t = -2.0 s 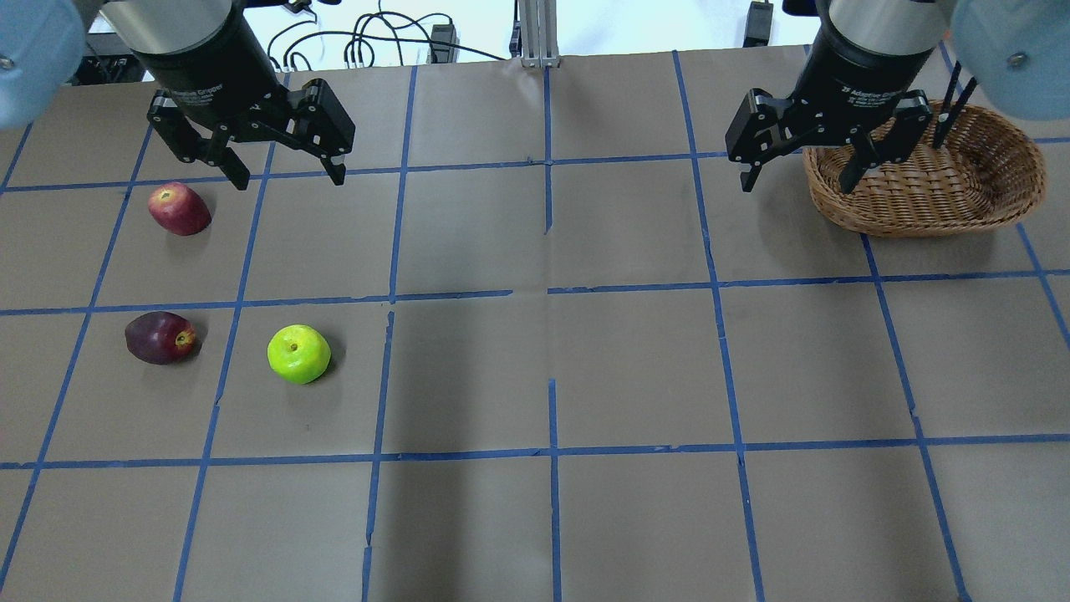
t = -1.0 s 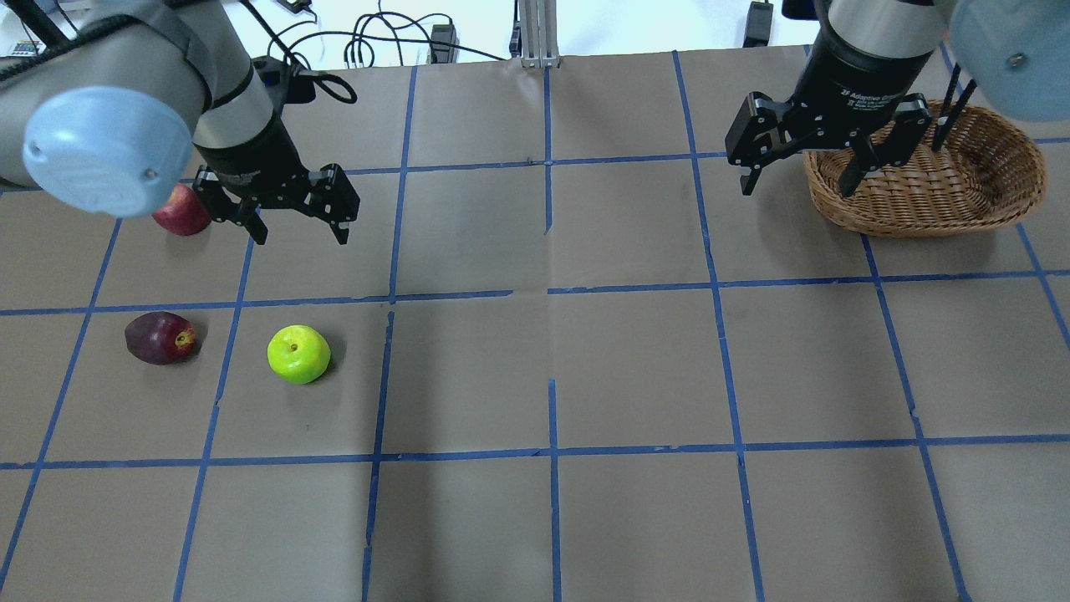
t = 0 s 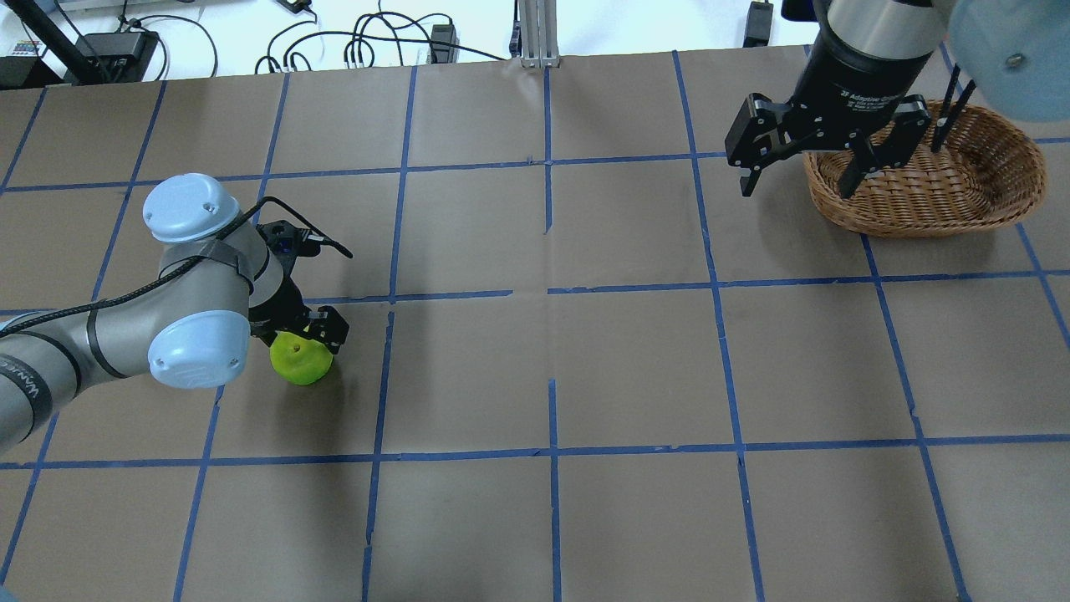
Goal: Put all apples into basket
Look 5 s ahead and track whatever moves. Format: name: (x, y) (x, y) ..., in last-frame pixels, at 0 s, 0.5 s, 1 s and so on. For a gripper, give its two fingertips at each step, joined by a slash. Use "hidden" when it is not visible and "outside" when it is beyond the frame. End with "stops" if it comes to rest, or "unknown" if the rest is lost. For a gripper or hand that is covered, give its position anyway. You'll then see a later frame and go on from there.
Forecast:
green apple: (299, 353) (305, 343) (354, 296) (469, 263) (545, 281) stops
robot's left gripper: (278, 342)/(336, 348) (286, 336)/(335, 340) (326, 283)/(378, 274) (455, 268)/(502, 248) (514, 284)/(561, 261) (445, 250)/(502, 225) (257, 256)/(324, 250) (149, 292)/(208, 296) (113, 314)/(167, 325) (137, 323)/(185, 333) (146, 323)/(193, 332)
robot's right gripper: (748, 190)/(838, 192) (748, 191)/(838, 193) (748, 192)/(838, 194) (757, 192)/(848, 191) (752, 175)/(841, 174) (735, 167)/(815, 167) (690, 185)/(766, 186) (568, 217)/(635, 225) (528, 248)/(589, 256) (519, 266)/(578, 275) (520, 277)/(577, 286)

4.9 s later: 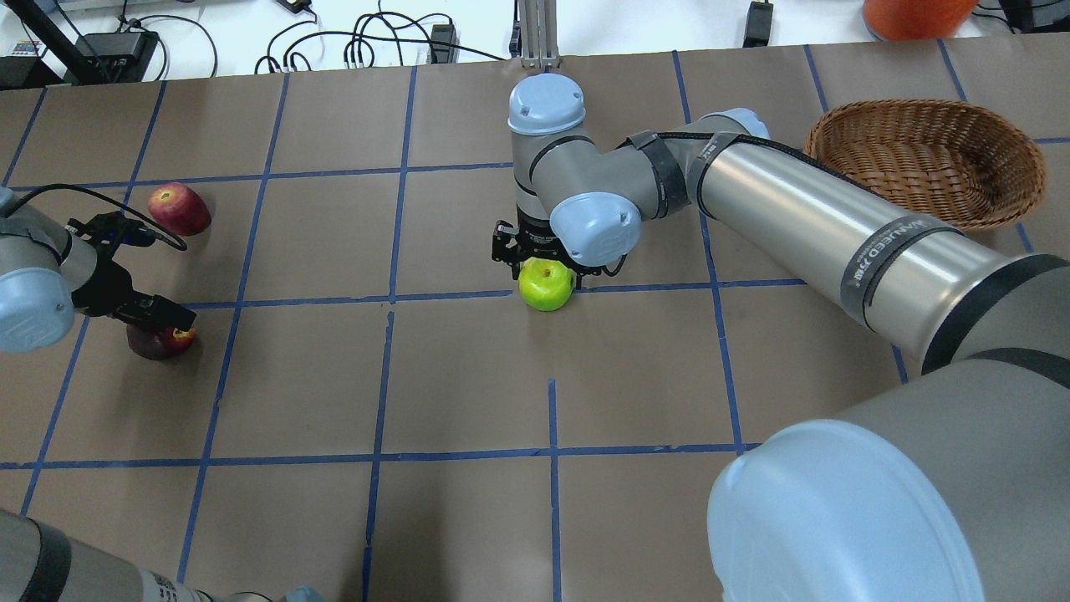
green apple: (545, 281) (562, 259) (623, 234) (795, 199) (943, 171) (984, 179) (988, 184) (988, 186) (988, 186) (988, 186) hidden
dark purple apple: (160, 334) (167, 326) (212, 314) (351, 296) (485, 283) (537, 297) (546, 303) stops
robot's left gripper: (144, 324)/(191, 333) (149, 319)/(196, 326) (165, 305)/(216, 305) (295, 282)/(352, 268) (457, 292)/(505, 260) (515, 307)/(560, 274) (492, 291)/(544, 261) (364, 249)/(422, 230) (220, 211)/(277, 213) (153, 192)/(205, 203) (145, 193)/(195, 206)
robot's right gripper: (520, 275)/(577, 284) (519, 267)/(569, 277) (588, 224)/(644, 232) (780, 195)/(840, 188) (911, 175)/(971, 160) (958, 182)/(1016, 166) (959, 185)/(1015, 170) (959, 187)/(1024, 169) (943, 181)/(1010, 161) (775, 179)/(848, 169) (617, 214)/(682, 228)

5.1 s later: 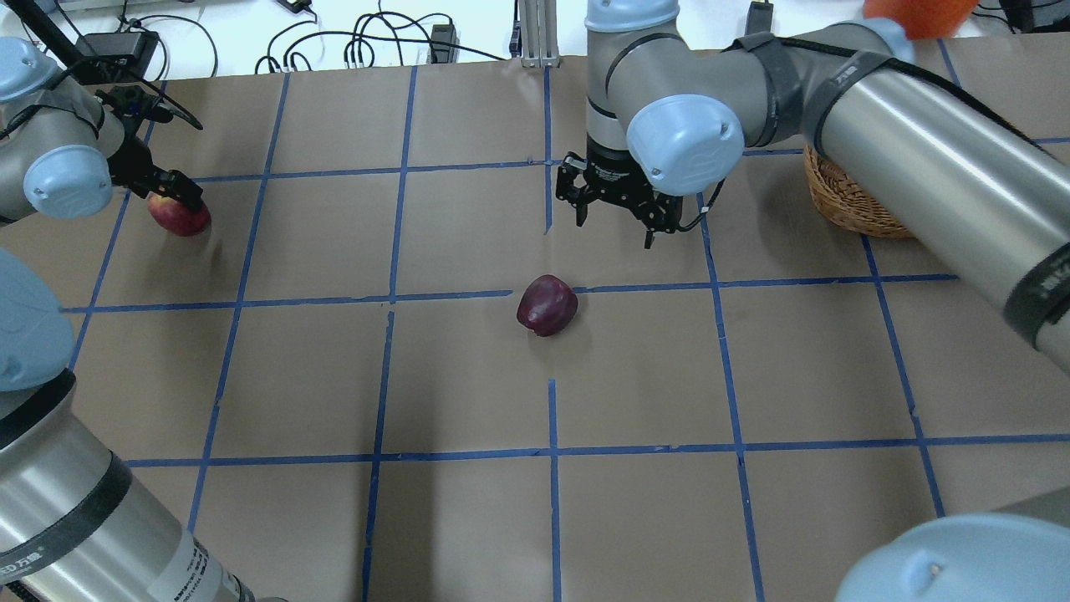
dark purple apple: (547, 304) (547, 304) (547, 304) (587, 279) (627, 255) (753, 225) (914, 193) (979, 163) (946, 161) (857, 160) (841, 157)
red apple: (179, 209) (179, 211) (182, 222) (262, 249) (342, 275) (427, 294) (513, 310) (542, 309) stops
robot's left gripper: (148, 194)/(197, 207) (155, 201)/(201, 213) (167, 221)/(207, 226) (212, 257)/(258, 253) (309, 285)/(357, 272) (436, 299)/(481, 277) (510, 317)/(551, 293) (502, 297)/(555, 269) (405, 256)/(468, 236) (295, 236)/(378, 224) (259, 216)/(351, 205)
robot's right gripper: (585, 223)/(647, 243) (518, 254)/(569, 283) (521, 288)/(570, 315) (526, 292)/(571, 318) (582, 256)/(625, 276) (741, 209)/(795, 223) (903, 190)/(961, 193) (954, 160)/(1012, 157) (949, 157)/(1005, 157) (941, 148)/(1014, 147) (826, 150)/(901, 149)

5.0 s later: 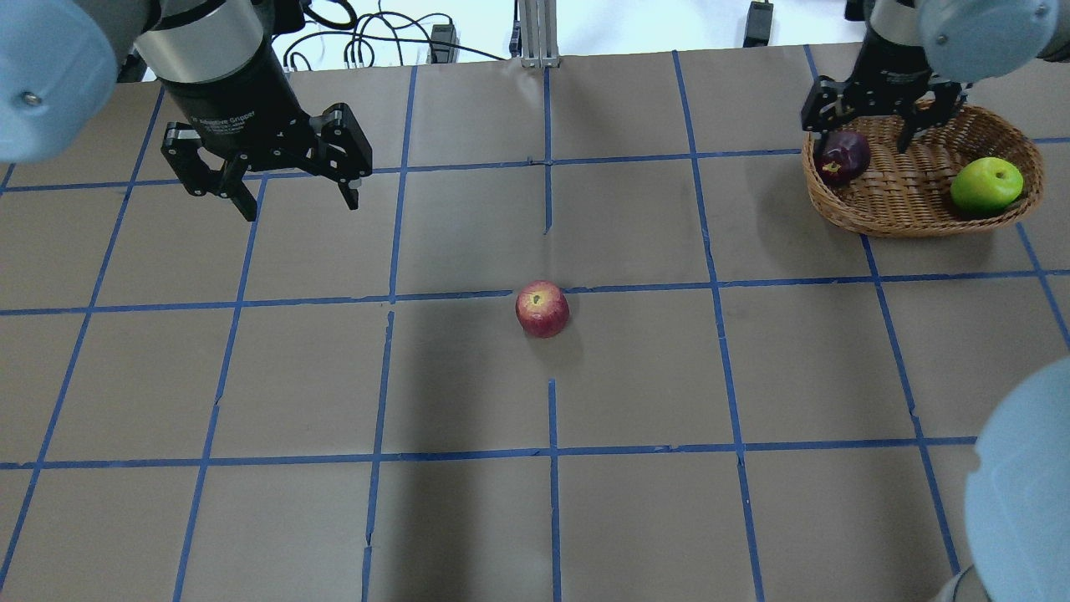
red apple: (542, 309) (542, 309) (542, 309) (542, 309) (540, 309) (575, 267) (717, 202) (863, 172) (900, 163) (930, 158) (921, 177)
robot's left gripper: (259, 216)/(351, 205) (255, 200)/(348, 188) (255, 193)/(348, 181) (256, 186)/(349, 173) stops
robot's right gripper: (826, 150)/(901, 149) (645, 201)/(714, 209) (555, 255)/(617, 270) (513, 294)/(573, 310) (511, 310)/(564, 323) (541, 278)/(587, 289) (691, 209)/(746, 215) (877, 178)/(934, 172) (914, 164)/(968, 159) (908, 168)/(959, 163) (907, 171)/(975, 165)

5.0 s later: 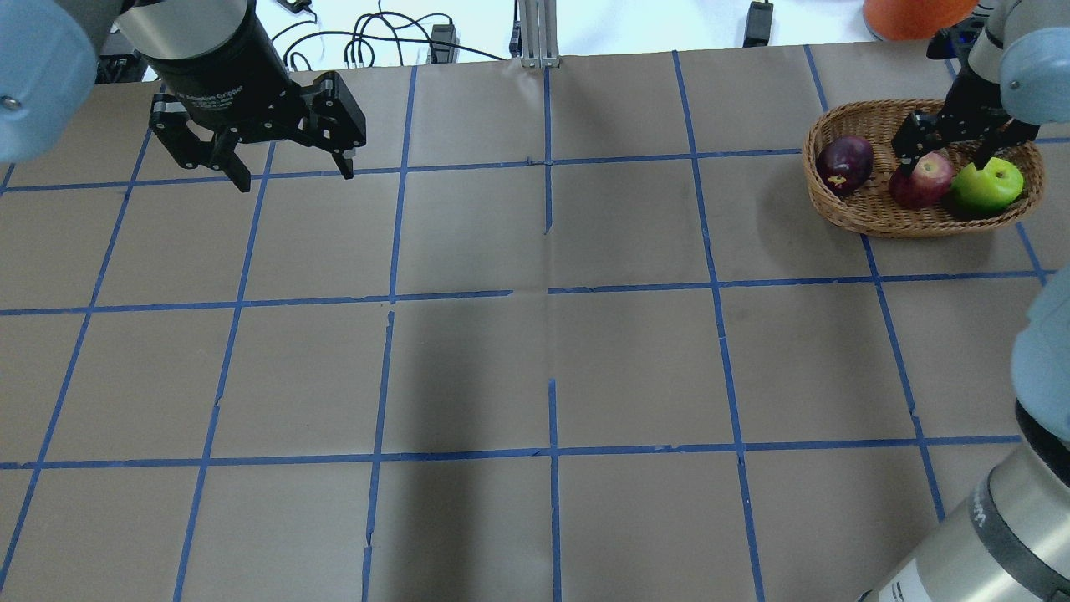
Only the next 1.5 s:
robot's right gripper: (907, 171)/(975, 165) (866, 161)/(937, 156) (777, 167)/(855, 167) (752, 201)/(839, 199)

